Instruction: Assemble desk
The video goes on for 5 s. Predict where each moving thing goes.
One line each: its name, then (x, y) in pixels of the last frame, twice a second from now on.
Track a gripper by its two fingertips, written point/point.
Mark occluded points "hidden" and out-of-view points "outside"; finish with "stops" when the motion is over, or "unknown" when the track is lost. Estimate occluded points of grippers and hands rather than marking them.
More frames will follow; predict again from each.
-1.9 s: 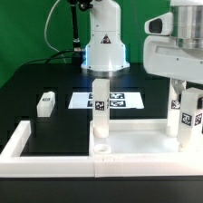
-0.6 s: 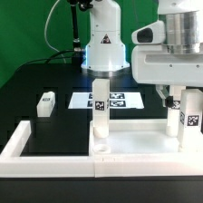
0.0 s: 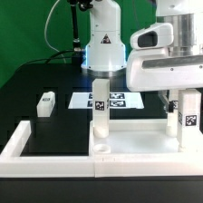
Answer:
white desk leg: (189, 121) (188, 121) (188, 122) (188, 123) (189, 123) (190, 123) (187, 123) (185, 123) (188, 124) stops
gripper: (172, 112)/(201, 110) (181, 109)/(197, 110) (185, 110)/(190, 115) (181, 109)/(199, 118) (179, 108)/outside (173, 112)/outside (183, 111)/(199, 113) (190, 110)/(199, 116) (194, 111)/(199, 120) (189, 104)/outside (172, 108)/outside

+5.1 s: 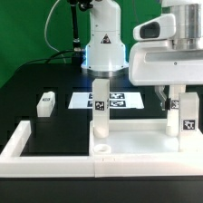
gripper: (171, 109)/outside (177, 111)/outside (188, 112)/(191, 113) (186, 113)/(186, 113) (186, 102)/outside (172, 107)/outside (180, 109)/(201, 112) (184, 109)/(200, 113) (192, 110)/(199, 116) (192, 109)/(201, 119) (177, 107)/outside

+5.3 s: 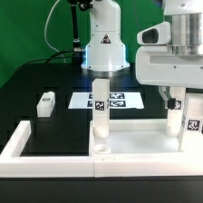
white desk leg: (191, 124) (192, 124) (188, 124) (189, 125) (190, 125) (191, 125) (190, 125) (190, 125) (186, 125) (185, 125) (183, 125)
white desk top: (143, 142) (143, 142) (143, 142) (143, 142) (143, 142) (143, 142) (143, 142) (143, 142) (141, 141) (141, 140) (138, 139)
gripper: (175, 109)/outside (184, 110)/outside (182, 110)/(196, 113) (184, 109)/(190, 114) (181, 107)/outside (178, 108)/outside (178, 116)/outside (183, 115)/(199, 116) (180, 113)/(190, 118) (183, 113)/(189, 118) (181, 112)/(179, 118)

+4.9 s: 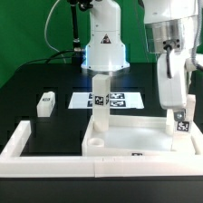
gripper: (182, 112)/(181, 118) (180, 111)/(177, 121) (161, 77)/(159, 83) (161, 81)/(160, 87) (104, 66)/(113, 66) (90, 65)/(109, 62) (38, 87)/(66, 84) (30, 90)/(61, 87) (26, 98)/(54, 96) (31, 101)/(58, 97) (31, 97)/(57, 94)

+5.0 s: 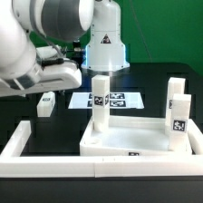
white desk leg: (46, 104) (46, 104) (46, 104) (46, 104) (47, 104) (44, 90) (42, 83) (42, 79) (41, 75) (73, 76) (76, 81)
gripper: (31, 97)/(57, 94) (22, 105)/(48, 104) (24, 106)/(48, 105) (34, 106)/(56, 106) (40, 106)/(50, 106) (35, 92)/(46, 91) (31, 92)/(43, 92) (27, 67)/(42, 66) (36, 65)/(50, 65) (73, 64)/(88, 64) (68, 67)/(83, 68)

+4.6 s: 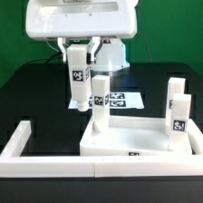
white desk leg: (80, 76) (78, 84) (86, 97) (93, 107) (94, 112) (94, 116) (94, 117) stops
gripper: (71, 63)/(86, 63) (70, 70)/(86, 71) (80, 82)/(96, 83) (86, 94)/(101, 95) (85, 98)/(101, 99) (87, 104)/(102, 105) (82, 104)/(107, 106) (77, 104)/(112, 107) (74, 94)/(109, 96) (80, 94)/(114, 93) (81, 107)/(107, 107)

